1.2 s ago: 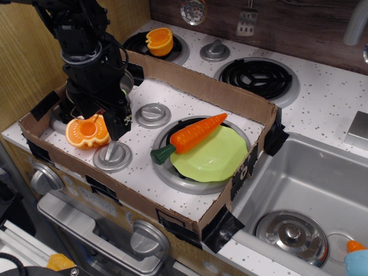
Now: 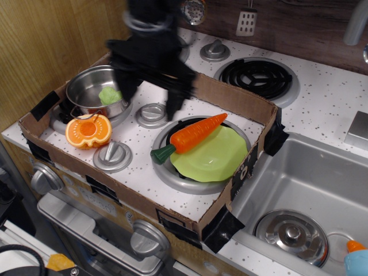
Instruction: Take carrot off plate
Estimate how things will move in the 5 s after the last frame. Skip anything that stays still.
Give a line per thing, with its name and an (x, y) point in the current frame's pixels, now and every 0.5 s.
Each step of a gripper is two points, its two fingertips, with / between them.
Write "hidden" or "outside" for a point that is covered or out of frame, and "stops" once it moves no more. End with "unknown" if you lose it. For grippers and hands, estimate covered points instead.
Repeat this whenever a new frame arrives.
orange toy carrot with green stem: (190, 136) (190, 136) (190, 135) (188, 132) (191, 119) (192, 101) (191, 81) (193, 75) (194, 83) (186, 75) (176, 81)
black robot gripper: (128, 101)/(170, 120) (160, 116)/(199, 137) (164, 130)/(198, 150) (163, 144)/(190, 156) (168, 135)/(194, 145) (173, 120)/(201, 124) (182, 103)/(208, 97) (193, 98)/(213, 87) (197, 106)/(214, 94) (188, 99)/(205, 87) (178, 105)/(195, 93)

